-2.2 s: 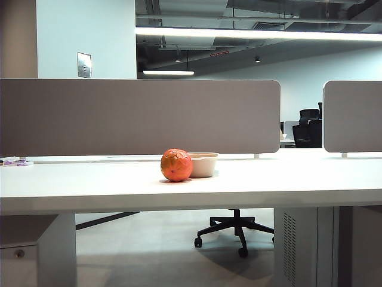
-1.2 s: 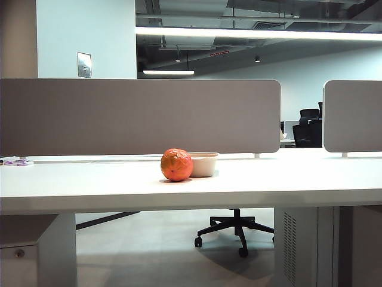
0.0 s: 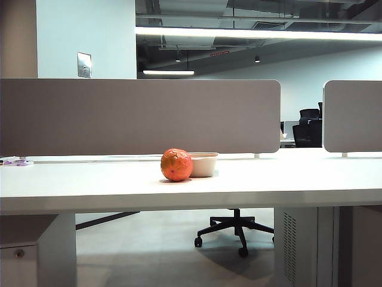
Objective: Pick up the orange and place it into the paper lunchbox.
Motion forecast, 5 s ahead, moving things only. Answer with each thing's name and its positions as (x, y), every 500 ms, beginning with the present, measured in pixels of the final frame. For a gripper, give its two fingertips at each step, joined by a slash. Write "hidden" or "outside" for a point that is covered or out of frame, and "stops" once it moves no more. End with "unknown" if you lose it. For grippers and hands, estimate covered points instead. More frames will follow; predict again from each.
robot's right gripper: outside outside outside outside (223, 45)/(223, 45) (163, 78)/(199, 87) (152, 102)/(189, 109) (156, 123)/(192, 129) (161, 130)/(195, 135) (167, 143)/(200, 148) (163, 157)/(197, 161)

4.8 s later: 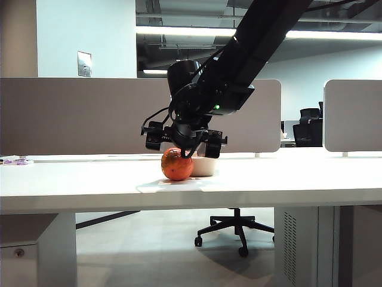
orange: (177, 165) (177, 165) (179, 165) (176, 159) (177, 112) (209, 108) (213, 103) (204, 127) (199, 145) (196, 156) (196, 160)
robot's right gripper: (164, 149)/(198, 153) (163, 159)/(197, 163) (167, 160)/(195, 163) (161, 158)/(187, 161) (167, 107)/(192, 108) (191, 104)/(214, 105) (201, 99)/(222, 102) (193, 130)/(213, 132) (187, 138)/(212, 141) (188, 137)/(211, 140) (224, 72)/(224, 72)

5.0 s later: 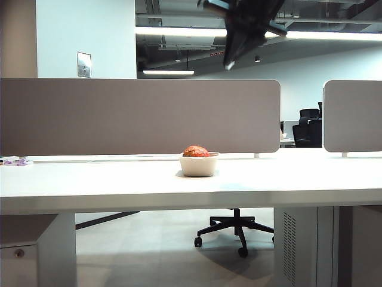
robot's left gripper: outside outside outside (38, 38)/(38, 38) outside outside outside stops
robot's right gripper: (227, 63)/(227, 63) (244, 53)/(244, 53) outside (352, 5)/(352, 5) (352, 5)/(352, 5) (352, 5)/(352, 5) (352, 5)/(352, 5) (352, 5)/(352, 5) (352, 5)/(352, 5) (352, 6)/(352, 6) outside

